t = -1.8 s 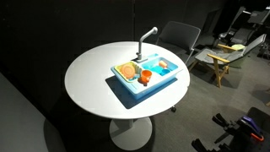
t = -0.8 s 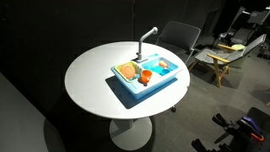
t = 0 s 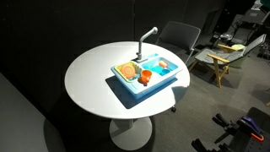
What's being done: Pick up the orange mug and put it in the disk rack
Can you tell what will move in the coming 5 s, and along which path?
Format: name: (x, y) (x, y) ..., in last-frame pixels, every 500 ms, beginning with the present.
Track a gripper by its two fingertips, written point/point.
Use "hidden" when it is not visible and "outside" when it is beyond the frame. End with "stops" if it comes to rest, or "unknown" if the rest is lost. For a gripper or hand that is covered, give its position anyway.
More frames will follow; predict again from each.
gripper: (216, 38)/(212, 43) (200, 38)/(194, 44) (190, 43)/(182, 47) (184, 48)/(173, 52) (182, 48)/(171, 52) (181, 49)/(171, 52) (174, 53)/(164, 57) (167, 55)/(157, 60) (165, 58)/(155, 64) (160, 61)/(151, 67) (159, 62)/(150, 69)

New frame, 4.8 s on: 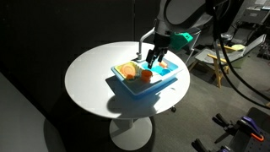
orange mug: (146, 77) (146, 77) (146, 77) (147, 76) (150, 75) (150, 74) (149, 73) (146, 70) (145, 64) (143, 58) (142, 57)
gripper: (160, 62)/(150, 68) (159, 64)/(150, 70) (159, 66)/(151, 73) (159, 66)/(151, 73) (157, 69)/(152, 73) (154, 69)/(153, 70) (153, 69)/(152, 69) (150, 66)/(149, 66) (149, 60)/(148, 60) (148, 54)/(147, 55) (146, 53)/(145, 53)

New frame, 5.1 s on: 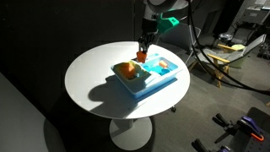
orange mug: (141, 57) (140, 61) (138, 64) (132, 71) (130, 73) (130, 75) stops
gripper: (146, 53)/(145, 53) (144, 57)/(143, 58) (143, 59)/(142, 59) (143, 58)/(140, 60) (146, 55)/(138, 61) (146, 54)/(137, 60) (146, 54)/(137, 60) (148, 54)/(139, 61) (153, 55)/(143, 61) (162, 57)/(150, 63) (171, 55)/(158, 61)

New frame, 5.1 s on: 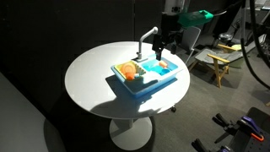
gripper: (173, 54)/(160, 59) (182, 51)/(168, 57) (186, 48)/(172, 55) (188, 43)/(174, 50) (187, 40)/(173, 46) stops

